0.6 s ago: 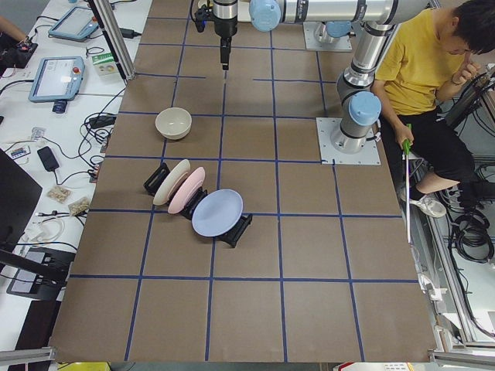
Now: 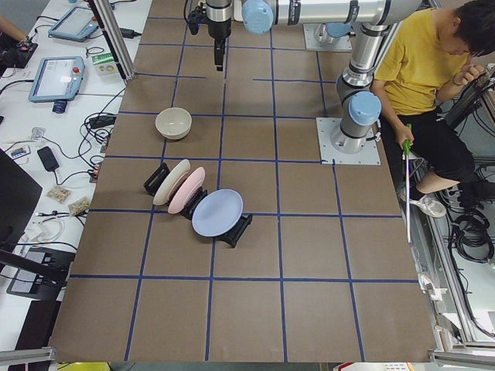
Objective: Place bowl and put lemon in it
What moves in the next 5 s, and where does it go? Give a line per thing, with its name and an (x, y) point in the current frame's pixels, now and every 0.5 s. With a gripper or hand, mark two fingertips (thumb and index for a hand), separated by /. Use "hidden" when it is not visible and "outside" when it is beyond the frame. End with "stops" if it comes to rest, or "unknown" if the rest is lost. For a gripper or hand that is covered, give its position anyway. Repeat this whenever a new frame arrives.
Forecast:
cream bowl: (173, 124) (173, 124) (173, 124) (173, 124) (173, 124) (176, 109) (188, 90) (207, 76) (220, 68) stops
yellow lemon: hidden hidden hidden (217, 5) (217, 5) (217, 5) (217, 5) hidden hidden (218, 14) (216, 34)
right gripper: (220, 71)/(220, 66) (201, 99)/(201, 93) (182, 126)/(183, 119) (167, 146)/(168, 138) (167, 142)/(168, 137) (171, 126)/(172, 122) (184, 105)/(185, 102) (205, 90)/(205, 87) (220, 80)/(220, 77) (220, 77)/(220, 73) (221, 65)/(221, 60)
left gripper: outside outside outside outside (215, 5)/(215, 1) (215, 7)/(215, 2) (216, 8)/(216, 2) outside outside (217, 18)/(217, 11) (215, 38)/(215, 31)

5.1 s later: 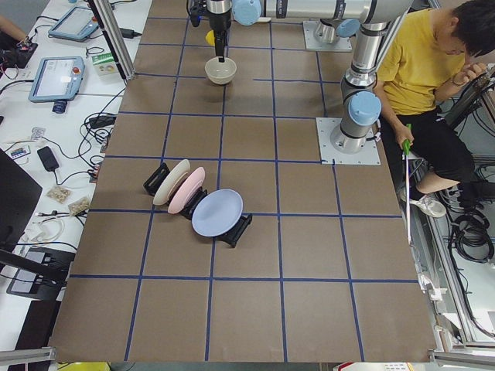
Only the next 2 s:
yellow lemon: (215, 38) (217, 54) (218, 69) stops
left gripper: (215, 42)/(215, 35) (216, 58)/(216, 51) (217, 73)/(217, 65) (218, 68)/(218, 61) (219, 63)/(219, 56)
human hand on the right: (472, 64)/(485, 66) (469, 60)/(483, 65) (466, 56)/(480, 64) stops

